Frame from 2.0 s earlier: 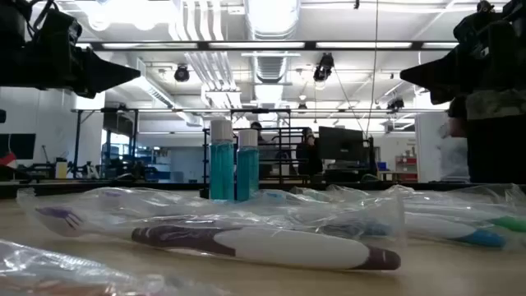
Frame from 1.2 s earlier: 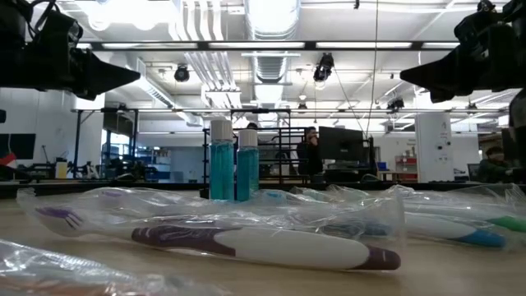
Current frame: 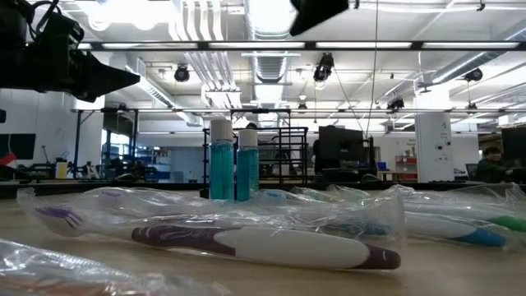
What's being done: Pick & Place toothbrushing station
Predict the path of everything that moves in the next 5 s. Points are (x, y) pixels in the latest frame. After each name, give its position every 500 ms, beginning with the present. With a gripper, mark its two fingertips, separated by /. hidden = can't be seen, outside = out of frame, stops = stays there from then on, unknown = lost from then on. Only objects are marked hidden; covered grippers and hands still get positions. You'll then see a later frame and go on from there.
small blue mouthwash bottle with white cap: (247, 165) (247, 165) (247, 165) (247, 165) (247, 165) (247, 165) (248, 165) (247, 166) (245, 22) hidden hidden
robot's right gripper: (293, 33)/(289, 34) (271, 76)/(251, 79) (269, 92)/(243, 93) (265, 109)/(238, 108) (258, 129)/(231, 126) (261, 147)/(234, 143) (253, 143)/(236, 142) (251, 139)/(239, 139) outside outside outside

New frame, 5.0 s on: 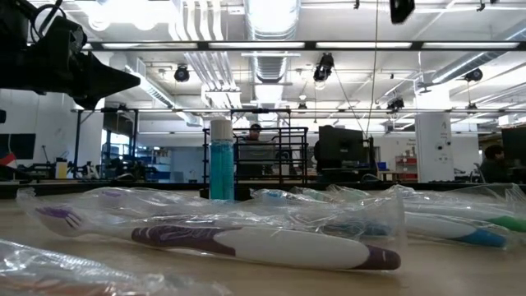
small blue mouthwash bottle with white cap: hidden (365, 47) (366, 54) (349, 48) (308, 56) (264, 68) (253, 83) (251, 103) (249, 119) (245, 135) (246, 152)
robot's right gripper: outside (380, 23)/(377, 30) (380, 45)/(378, 52) (360, 31)/(359, 37) (310, 42)/(310, 46) (261, 45)/(261, 50) (250, 64)/(251, 68) (245, 81)/(247, 85) (242, 97)/(244, 100) (239, 115)/(241, 117) (240, 135)/(242, 137)

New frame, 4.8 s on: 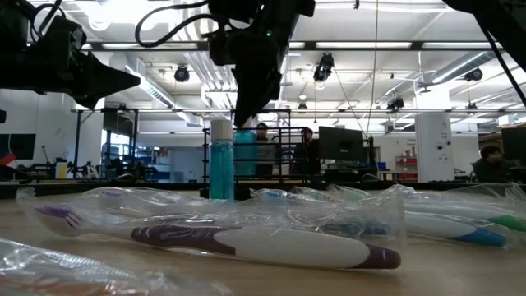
small blue mouthwash bottle with white cap: (245, 146) (247, 161) stops
robot's right gripper: (237, 126)/(239, 128) (240, 142)/(242, 143) (239, 144)/(241, 146) (241, 146)/(242, 147) (240, 134)/(241, 137) (246, 127)/(247, 131) (250, 114)/(250, 118) (250, 85)/(249, 91) outside outside outside

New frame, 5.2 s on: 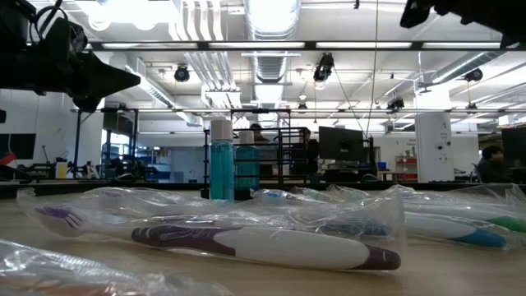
robot's left gripper: (136, 83)/(136, 83) (133, 57)/(133, 57) (159, 17)/(159, 15) (213, 52)/(201, 34) (246, 58)/(211, 54) (255, 95)/(213, 100) (246, 122)/(206, 127) (251, 130)/(214, 136) (246, 131)/(216, 136) (239, 131)/(221, 134) (236, 131)/(218, 133)
robot's right gripper: outside (392, 15)/(392, 16) (391, 32)/(391, 32) (390, 36)/(390, 36) (387, 47)/(387, 48) stops

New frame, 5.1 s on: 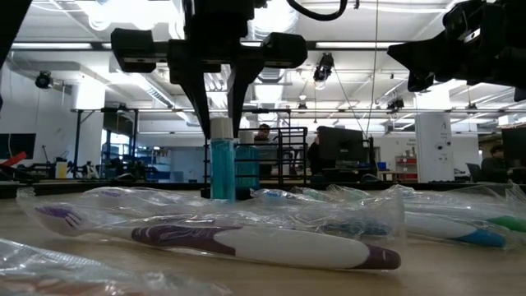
small blue mouthwash bottle with white cap: (223, 160) (227, 53) (155, 21) (150, 23) (161, 46) (166, 57) (187, 14) (216, 29) (237, 65) (258, 102) (263, 110)
robot's left gripper: (234, 130)/(215, 132) (227, 30)/(211, 28) (157, 15)/(144, 8) (138, 17)/(129, 8) (148, 38)/(142, 29) (144, 45)/(138, 35) outside (213, 22)/(212, 17) (251, 57)/(250, 53) (251, 88)/(250, 86) (252, 90)/(251, 88)
robot's right gripper: (386, 50)/(386, 50) (386, 50)/(386, 50) (386, 50)/(386, 50) (386, 51)/(386, 52) (382, 59)/(382, 60) stops

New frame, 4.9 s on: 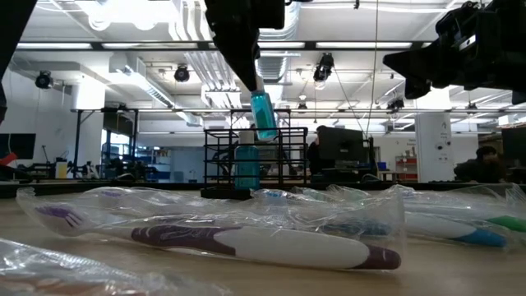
small blue mouthwash bottle with white cap: (263, 109) (261, 113) (265, 123) (267, 145) (268, 160) stops
robot's left gripper: (252, 90)/(251, 88) (251, 95)/(250, 93) (256, 102)/(255, 100) (258, 126)/(256, 126) (262, 139)/(259, 140) (263, 122)/(257, 121) (226, 25)/(218, 16) (162, 15)/(162, 12) (148, 67)/(148, 67) (140, 79)/(140, 78) (140, 79)/(140, 79)
robot's right gripper: (382, 60)/(382, 60) (382, 58)/(382, 58) (382, 57)/(382, 57) (383, 55)/(382, 55) (383, 55)/(382, 55) (383, 55)/(382, 55) (382, 56)/(382, 56) (382, 60)/(382, 60) (382, 58)/(382, 58) (372, 48)/(372, 48) (383, 46)/(383, 46)

